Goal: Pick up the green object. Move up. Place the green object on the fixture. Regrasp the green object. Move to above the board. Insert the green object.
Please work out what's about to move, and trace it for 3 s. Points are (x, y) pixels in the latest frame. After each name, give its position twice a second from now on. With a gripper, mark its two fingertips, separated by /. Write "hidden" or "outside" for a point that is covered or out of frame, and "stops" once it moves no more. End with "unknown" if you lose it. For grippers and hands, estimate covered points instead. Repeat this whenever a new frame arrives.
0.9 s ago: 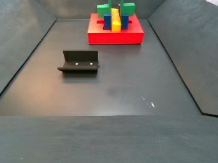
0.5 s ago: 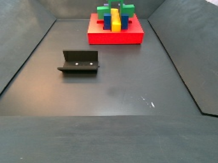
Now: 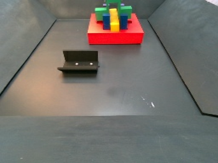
green arch-shaped block: (113, 7) (114, 8) (115, 10) (115, 11) (114, 12) (114, 15) (114, 18)
gripper: outside (108, 0)/(117, 0) (110, 3)/(118, 3) (110, 4)/(118, 4) (108, 5)/(117, 5) (108, 9)/(116, 9) (108, 14)/(117, 13)

